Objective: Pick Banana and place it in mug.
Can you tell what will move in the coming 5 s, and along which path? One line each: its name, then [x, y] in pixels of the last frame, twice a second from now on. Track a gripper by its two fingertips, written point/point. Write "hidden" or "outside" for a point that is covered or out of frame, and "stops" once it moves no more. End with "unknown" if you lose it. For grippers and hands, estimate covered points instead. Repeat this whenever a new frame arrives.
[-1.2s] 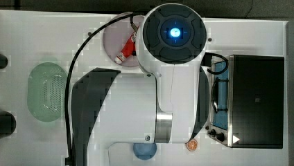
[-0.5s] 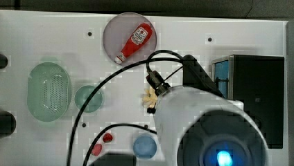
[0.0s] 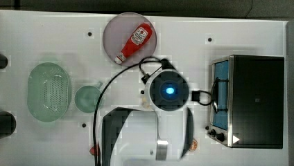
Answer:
yellow peeled banana: [150, 98] [150, 98] [150, 98] [150, 98] hidden [149, 101] [150, 103] [129, 106] [95, 115] [66, 120] hidden
gripper: [167, 104]/[151, 85] [164, 114]/[151, 98] [163, 107]/[151, 93] [163, 107]/[152, 94] [154, 99]/[147, 93] [158, 102]/[152, 94] [163, 105]/[155, 96] [159, 99]/[148, 88] [92, 117]/[83, 108] [69, 119]/[60, 110] [85, 117]/[79, 109]

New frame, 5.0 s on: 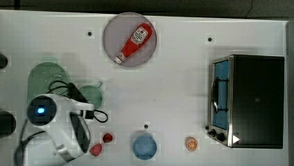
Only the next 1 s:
gripper: [82, 116]/[76, 108] [93, 119]/[83, 105] [93, 113]/[81, 93]

